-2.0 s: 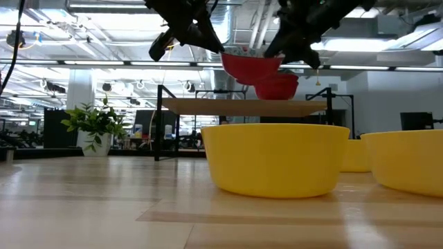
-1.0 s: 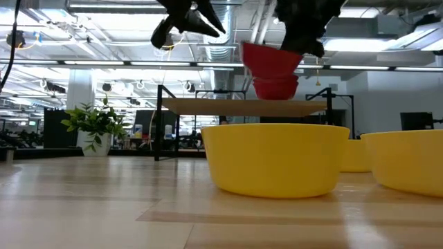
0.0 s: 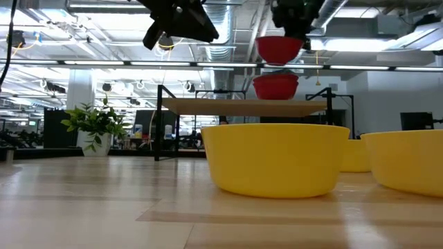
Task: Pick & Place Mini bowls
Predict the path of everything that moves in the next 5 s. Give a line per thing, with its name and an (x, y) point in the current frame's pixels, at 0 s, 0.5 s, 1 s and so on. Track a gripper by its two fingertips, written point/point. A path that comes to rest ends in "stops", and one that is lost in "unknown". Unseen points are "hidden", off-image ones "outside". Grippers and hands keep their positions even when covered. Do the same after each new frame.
red mini bowl: (279, 50) (276, 62) (276, 67) (276, 70) (276, 73) (276, 75) (276, 80) stops
robot's left gripper: (215, 40)/(218, 37) (215, 36)/(217, 33) (185, 29)/(186, 25) (180, 35)/(181, 32) stops
robot's right gripper: (282, 54)/(282, 54) (279, 66)/(279, 66) (279, 71)/(279, 71) (277, 71)/(277, 71) (278, 77)/(278, 77) (278, 78)/(278, 78) (278, 82)/(278, 82) (277, 82)/(278, 83) (278, 83)/(280, 85) (282, 83)/(284, 86) (282, 76)/(284, 79)

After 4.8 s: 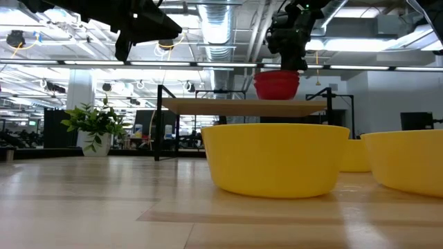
robot's right gripper: (281, 78)/(283, 81) (280, 71)/(282, 75) (278, 67)/(279, 70) (279, 68)/(279, 68) (279, 69)/(279, 69) (275, 75)/(275, 75) (274, 76)/(274, 76) (272, 80)/(272, 80) stops

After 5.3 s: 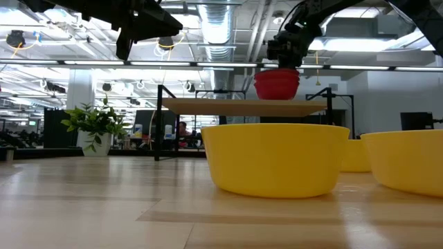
robot's right gripper: (276, 82)/(276, 82) (279, 80)/(279, 80) (277, 67)/(277, 67) (284, 52)/(284, 52) (268, 59)/(268, 59) (269, 64)/(269, 64) (294, 62)/(294, 62) (310, 29)/(310, 29) (301, 52)/(301, 52) (287, 77)/(287, 77) (284, 61)/(284, 61)

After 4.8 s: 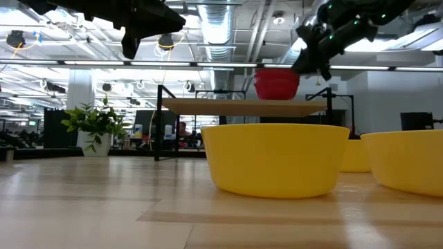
robot's right gripper: (287, 74)/(287, 74) (269, 54)/(269, 54) (254, 65)/(254, 65) (256, 70)/(256, 70) (255, 61)/(255, 61) (270, 61)/(270, 61) (283, 76)/(283, 76) (287, 79)/(287, 79) (294, 48)/(294, 48) (378, 23)/(378, 23) (438, 50)/(438, 51)

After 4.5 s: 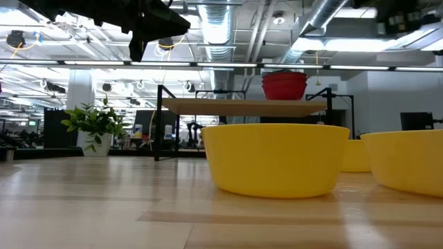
yellow mini bowl: (417, 163) (417, 163) (417, 163) (419, 163) (421, 155) (423, 120) (346, 81) (270, 42) (233, 21) (221, 12) (212, 8)
robot's left gripper: (189, 30)/(190, 26) (188, 33)/(188, 29) (183, 38)/(183, 34) (182, 35)/(181, 30) (182, 34)/(182, 29) (182, 32)/(182, 27) (184, 27)/(183, 23) outside outside (180, 1)/outside (179, 5)/outside
robot's right gripper: (378, 23)/(378, 23) (438, 50)/(438, 51) outside outside outside outside (328, 28)/(328, 28) (268, 21)/(268, 21) (244, 23)/(244, 23) (240, 9)/(240, 9) outside

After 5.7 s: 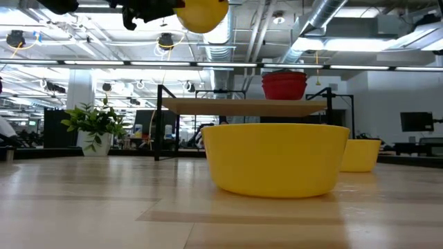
yellow mini bowl: (201, 11) (199, 7) (197, 3) (203, 9) (213, 37) (214, 66) (214, 84) stops
robot's left gripper: (179, 9)/(185, 3) (178, 12)/(178, 12) (181, 8)/(181, 8) (190, 19)/(190, 19) (201, 56)/(201, 56) (200, 79)/(200, 79) (196, 90)/(196, 90) stops
robot's right gripper: outside outside (229, 16)/(235, 12) (277, 31)/(285, 27) (320, 17)/(329, 19) (335, 23)/(343, 28) (335, 26)/(342, 29) (338, 33)/(345, 33) (350, 18)/(354, 21) (359, 23)/(358, 32) (363, 39)/(363, 48)

